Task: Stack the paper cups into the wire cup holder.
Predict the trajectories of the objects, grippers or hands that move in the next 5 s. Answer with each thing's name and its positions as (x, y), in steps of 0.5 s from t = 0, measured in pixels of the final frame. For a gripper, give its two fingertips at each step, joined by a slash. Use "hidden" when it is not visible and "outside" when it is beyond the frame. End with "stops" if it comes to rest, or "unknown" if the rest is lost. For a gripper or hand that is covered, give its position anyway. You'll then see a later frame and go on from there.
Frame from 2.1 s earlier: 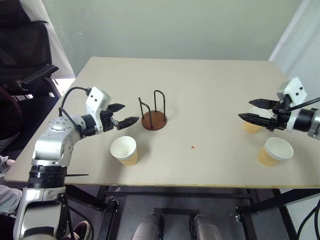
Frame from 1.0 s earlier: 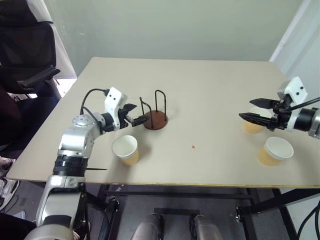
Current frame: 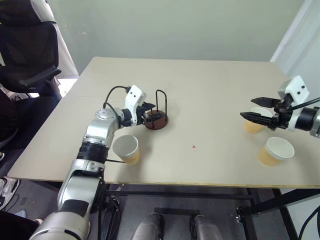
wire cup holder with wooden base: (154, 113) (166, 110) (180, 111) (196, 130) (203, 140) stops
left gripper: (155, 106)/(163, 116) (168, 105)/(172, 110) (183, 107)/(184, 110) (200, 126)/(201, 128) (210, 138)/(209, 140) (207, 137)/(207, 145) (201, 135)/(201, 152) (189, 122)/(190, 141) (179, 110)/(181, 129) (171, 103)/(174, 122) (169, 102)/(171, 122)
right gripper: (250, 101)/(240, 113) (255, 102)/(243, 115) (260, 103)/(248, 117) (267, 107)/(255, 121) (270, 111)/(259, 127) (264, 118)/(255, 135) (261, 118)/(253, 135) (258, 113)/(250, 130) (260, 109)/(252, 124) (265, 107)/(258, 121) (267, 115)/(261, 128)

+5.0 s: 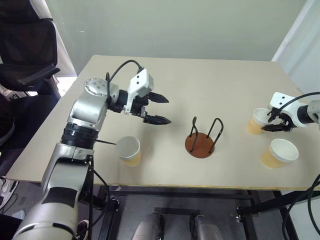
yellow paper cup: (261, 121) (263, 119) (245, 112) (226, 104) (216, 114) (208, 127) (204, 134) stops
left gripper: (169, 102)/(171, 122) (167, 104)/(170, 125) (167, 106)/(170, 125) (166, 107)/(169, 127) (166, 106)/(168, 126) (165, 106)/(168, 125) (158, 108)/(159, 129) (147, 112)/(144, 135) (140, 118)/(135, 142) (141, 125)/(135, 147) (141, 125)/(137, 141)
right gripper: (267, 115)/(261, 128) (263, 119)/(258, 125) (248, 113)/(242, 120) (231, 106)/(224, 116) (220, 118)/(215, 126) (211, 121)/(209, 134) (208, 118)/(208, 134) (213, 112)/(212, 128) (217, 108)/(215, 125) stops

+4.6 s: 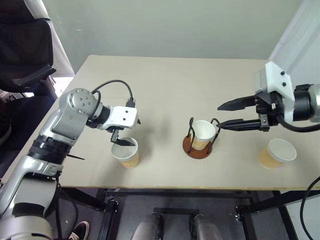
wire cup holder with wooden base: (199, 141) (199, 141) (199, 141) (200, 141) (200, 141) (202, 142) (204, 142) (206, 143) (207, 143) stops
yellow paper cup: (202, 134) (202, 134) (202, 134) (203, 135) (203, 135) (205, 135) (207, 136) (209, 136) (211, 137) stops
yellow paper cup: (126, 152) (129, 148) (133, 143) (139, 135) (154, 110) (170, 96) (187, 97) (202, 100) (207, 109) (211, 119) (212, 125)
yellow paper cup: (278, 153) (278, 153) (278, 153) (278, 153) (279, 154) (280, 155) (283, 156) (286, 157) (288, 158) stops
left gripper: (141, 124)/(135, 145) (141, 125)/(138, 140) (141, 127)/(140, 134) (144, 122)/(145, 126) (156, 93)/(158, 98) (171, 77)/(173, 82) (189, 77)/(191, 84) (206, 80)/(207, 86) (211, 90)/(212, 96) (216, 100)/(217, 105) (216, 94)/(217, 104)
right gripper: (217, 109)/(216, 125) (217, 110)/(216, 126) (217, 111)/(216, 127) (217, 112)/(216, 128) (220, 114)/(218, 130) (223, 115)/(221, 131) (229, 116)/(226, 132) (234, 118)/(230, 134) (245, 113)/(239, 130) (257, 109)/(249, 127) (266, 115)/(259, 132)

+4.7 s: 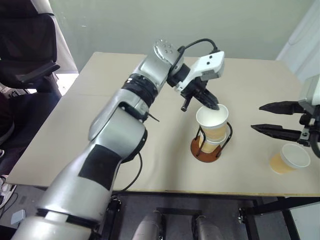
yellow paper cup: (213, 122) (212, 127) (212, 132) (211, 134) (209, 132) (208, 133) (209, 135) (208, 136) (208, 136) (209, 136) (211, 138)
yellow paper cup: (290, 159) (290, 159) (290, 159) (287, 157) (282, 153) (283, 155) (276, 147) (257, 114) (223, 109) (221, 124) (214, 134)
left gripper: (218, 103)/(219, 109) (215, 87)/(215, 100) (212, 71)/(211, 91) (196, 76)/(193, 99) (190, 81)/(185, 105) (189, 80)/(184, 104) (181, 86)/(177, 108) (178, 91)/(174, 113) (178, 94)/(175, 116) stops
right gripper: (258, 109)/(250, 126) (272, 120)/(264, 136) (285, 132)/(278, 147) (295, 143)/(290, 157) (282, 149)/(278, 163) (284, 149)/(281, 163) (276, 147)/(271, 156) (259, 119)/(251, 127) (226, 116)/(219, 124) (224, 130)/(219, 137) (207, 127)/(209, 145)

